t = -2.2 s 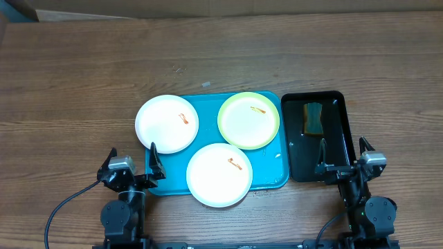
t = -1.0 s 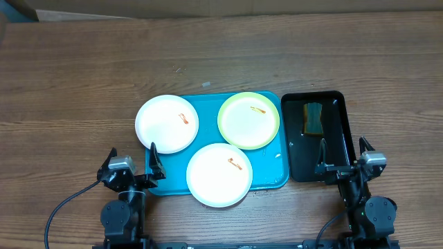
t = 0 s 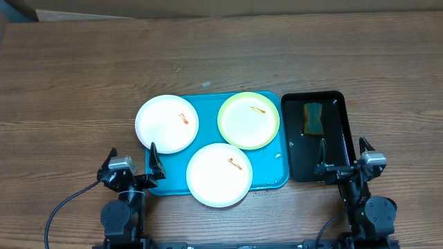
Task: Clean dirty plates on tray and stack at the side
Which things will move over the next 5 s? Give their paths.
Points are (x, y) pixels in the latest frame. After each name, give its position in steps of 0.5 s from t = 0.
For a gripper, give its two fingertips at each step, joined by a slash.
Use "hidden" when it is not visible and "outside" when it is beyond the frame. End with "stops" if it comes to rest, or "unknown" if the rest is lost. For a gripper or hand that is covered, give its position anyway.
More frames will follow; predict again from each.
robot's left gripper: (116, 149)/(152, 144) (116, 149)/(152, 144) (116, 149)/(152, 144) (116, 149)/(152, 144) (116, 149)/(152, 144) (116, 149)/(152, 144) (116, 149)/(152, 144) (116, 149)/(152, 144) (116, 149)/(152, 144) (121, 152)/(156, 149) (117, 128)/(156, 126)

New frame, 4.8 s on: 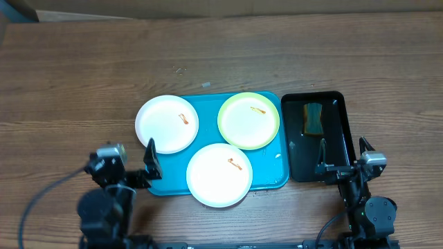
robot's left gripper: (112, 143)/(151, 139) (133, 120)/(168, 120) (136, 121)/(171, 121) (138, 125)/(172, 124) (141, 130)/(171, 127) (152, 146)/(169, 142) (180, 133)/(199, 131) (205, 125)/(225, 125) (210, 125)/(222, 124) (214, 125)/(222, 125) (217, 124)/(224, 124)
robot's right gripper: (323, 140)/(359, 138) (323, 140)/(359, 138) (323, 140)/(359, 138) (323, 140)/(359, 138) (323, 140)/(359, 138) (323, 140)/(359, 138) (324, 139)/(361, 138) (320, 142)/(352, 143) (328, 99)/(366, 108) (318, 102)/(349, 109) (312, 116)/(340, 122)

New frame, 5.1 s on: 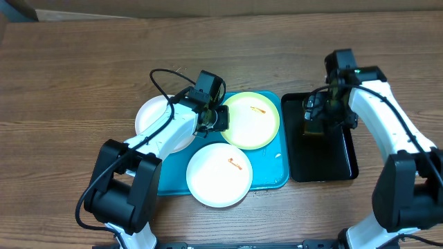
green and yellow sponge: (313, 119) (311, 120) (311, 131) (311, 140) (315, 133) (315, 128) stops
robot's left gripper: (218, 123)/(224, 122) (219, 121)/(224, 121) (213, 120)/(229, 121) (212, 121)/(230, 121) (213, 121)/(230, 122) (212, 122)/(230, 122) (207, 122)/(235, 123) stops
robot's right gripper: (310, 117)/(338, 123) (307, 129)/(329, 134) (317, 144)/(319, 144) (305, 129)/(330, 133) (304, 122)/(332, 125) (305, 125)/(330, 127) (303, 119)/(328, 119) (309, 127)/(320, 127) (301, 122)/(322, 126) (301, 123)/(323, 124) (305, 127)/(319, 127)

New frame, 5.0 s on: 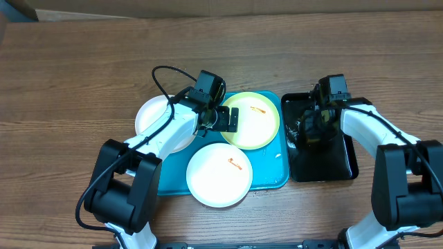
robot's left gripper: (206, 122)/(236, 123) (206, 122)/(236, 123) (206, 122)/(236, 123) (214, 119)/(231, 120) (216, 125)/(223, 124) stops
robot's right gripper: (307, 127)/(316, 127) (306, 131)/(320, 132) (303, 142)/(326, 143) (305, 119)/(327, 120) (309, 117)/(330, 119) (308, 121)/(329, 122) (307, 130)/(329, 132) (308, 125)/(326, 127) stops

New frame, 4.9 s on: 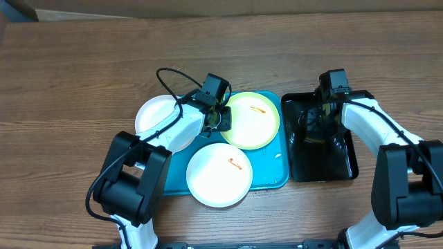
green and yellow sponge: (315, 128) (316, 128) (317, 127) (318, 123) (320, 122) (314, 119) (294, 106) (268, 109) (264, 114) (260, 112) (289, 109)
robot's right gripper: (310, 126)/(322, 128) (308, 125)/(324, 126) (310, 122)/(320, 123) (317, 123)/(317, 124) (323, 120)/(323, 120) (319, 118)/(319, 118) (286, 101)/(286, 101) (270, 100)/(270, 100) (267, 110)/(267, 109) (242, 117)/(242, 117) (285, 106)/(285, 106)

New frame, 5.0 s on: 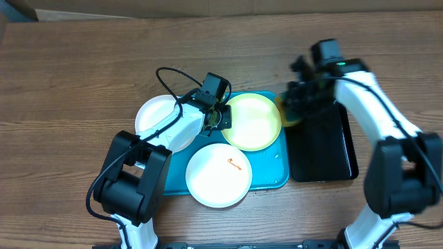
yellow-green plate: (251, 122) (251, 122) (251, 122) (251, 122) (251, 122) (247, 116) (245, 99) (266, 97) (302, 107) (338, 111) (346, 105)
green and yellow sponge: (289, 109) (314, 120) (312, 127) (312, 125) (311, 125) (311, 125) (311, 125) (311, 125) hidden hidden hidden
robot's left gripper: (221, 121)/(221, 121) (220, 121)/(222, 121) (217, 121)/(225, 121) (216, 120)/(226, 120) (221, 120)/(221, 120) (217, 112)/(217, 112) (214, 91)/(214, 91) (231, 88)/(231, 88) (275, 93)/(275, 93) (315, 100)/(315, 100) (322, 93)/(322, 93)
robot's right gripper: (285, 106)/(285, 106) (311, 117)/(311, 117) (303, 124)/(318, 126) (311, 96)/(343, 103) (314, 98)/(345, 105) (314, 98)/(345, 105) (314, 98)/(345, 105) (329, 86)/(358, 100) (392, 91)/(413, 116) (397, 92)/(417, 118) (397, 92)/(417, 118)

